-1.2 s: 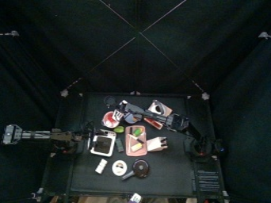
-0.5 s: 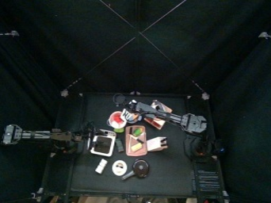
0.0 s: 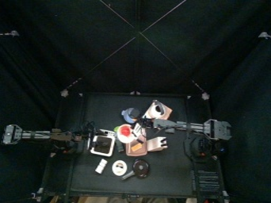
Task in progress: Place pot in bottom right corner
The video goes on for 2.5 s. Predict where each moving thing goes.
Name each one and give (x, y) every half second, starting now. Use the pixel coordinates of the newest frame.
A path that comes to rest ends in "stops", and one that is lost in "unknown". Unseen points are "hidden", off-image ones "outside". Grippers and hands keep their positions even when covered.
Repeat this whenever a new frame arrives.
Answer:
white pot with red food: (126, 133) (137, 156) (155, 170) (163, 168) stops
robot's right gripper: (132, 125) (141, 146) (157, 160) (166, 160) (166, 158) (167, 157)

